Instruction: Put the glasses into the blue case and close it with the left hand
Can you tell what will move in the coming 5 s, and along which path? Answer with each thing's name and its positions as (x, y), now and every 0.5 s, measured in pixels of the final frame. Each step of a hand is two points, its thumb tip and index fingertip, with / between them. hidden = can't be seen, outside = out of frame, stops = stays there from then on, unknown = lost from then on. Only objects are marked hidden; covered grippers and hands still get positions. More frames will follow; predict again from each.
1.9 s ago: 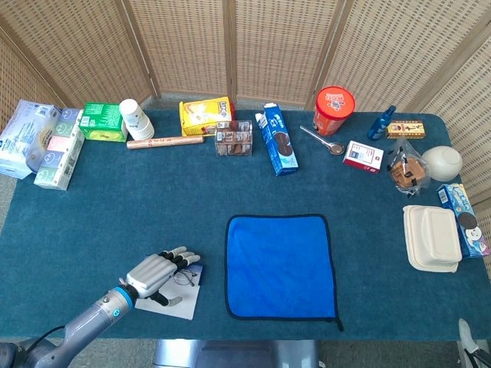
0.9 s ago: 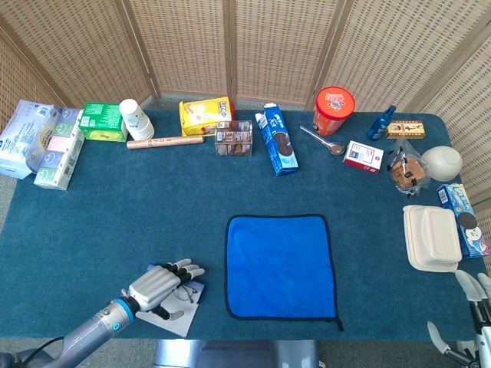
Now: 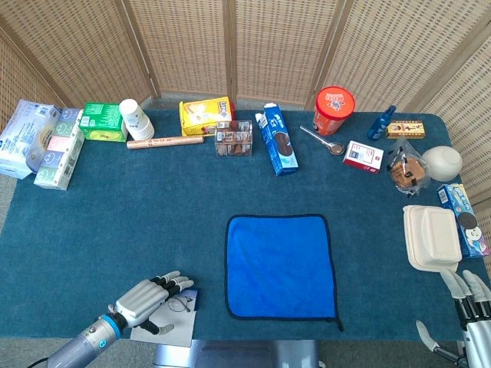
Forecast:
blue glasses case: (164, 316) (164, 316) (164, 316) (164, 316) (164, 316) (164, 316) (164, 316) (165, 314) (168, 310) (170, 304) (171, 298)
left robot hand: (173, 327)/(193, 283) (169, 315)/(185, 271) (152, 329)/(165, 279) (131, 357)/(146, 302) (120, 362)/(136, 309) (123, 347)/(140, 306) (135, 342)/(155, 301) (147, 336)/(163, 307) (153, 329)/(169, 300) (152, 325)/(168, 292) (153, 315)/(166, 290)
right robot hand: (417, 321)/(441, 269) (416, 319)/(439, 268) (407, 313)/(426, 259) (401, 309)/(418, 255) (406, 312)/(423, 258) (415, 314)/(433, 261) (432, 324)/(453, 269) (444, 330)/(470, 275) (450, 334)/(477, 279) (453, 335)/(481, 281) (455, 335)/(484, 281)

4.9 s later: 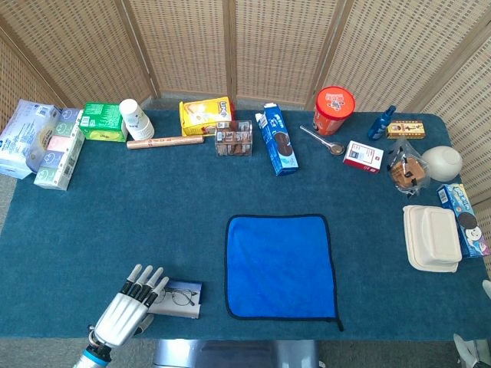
blue glasses case: (171, 298) (173, 296) (172, 296) (172, 297) (173, 291) (170, 279) (167, 272) (165, 269) stops
thin-framed glasses: (170, 296) (171, 294) (171, 293) (171, 294) (172, 287) (169, 277) hidden hidden hidden hidden hidden
left robot hand: (153, 316)/(166, 291) (154, 311)/(166, 288) (155, 314)/(164, 290) (157, 317)/(165, 289) (158, 311)/(166, 283) (156, 291)/(156, 270) (153, 274)/(154, 251) (151, 264)/(152, 237) (151, 276)/(153, 243) (153, 290)/(158, 250) (162, 284)/(167, 247)
right robot hand: (455, 335)/(484, 281) (456, 334)/(486, 281) (457, 334)/(486, 281) (458, 335)/(487, 281) (460, 336)/(489, 283) (461, 336)/(489, 284) (463, 337)/(489, 285) (465, 337)/(489, 286) (459, 332)/(489, 280) (454, 326)/(485, 274) (458, 324)/(489, 275)

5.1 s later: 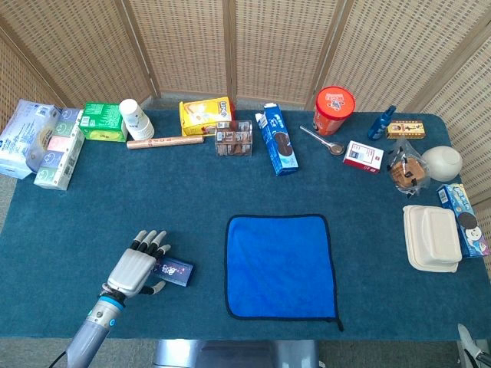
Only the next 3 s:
blue glasses case: (164, 268) (164, 262) (162, 246) (171, 233) stops
left robot hand: (164, 282)/(170, 247) (170, 274)/(167, 245) (167, 258)/(164, 230) (173, 245)/(178, 205) (163, 257)/(165, 212) (144, 271)/(142, 224) (123, 289)/(116, 240)
right robot hand: (460, 324)/(489, 276) (466, 327)/(489, 281) (464, 326)/(489, 279) (462, 322)/(489, 274) (450, 315)/(478, 265) (438, 311)/(460, 259) (427, 301)/(446, 251)

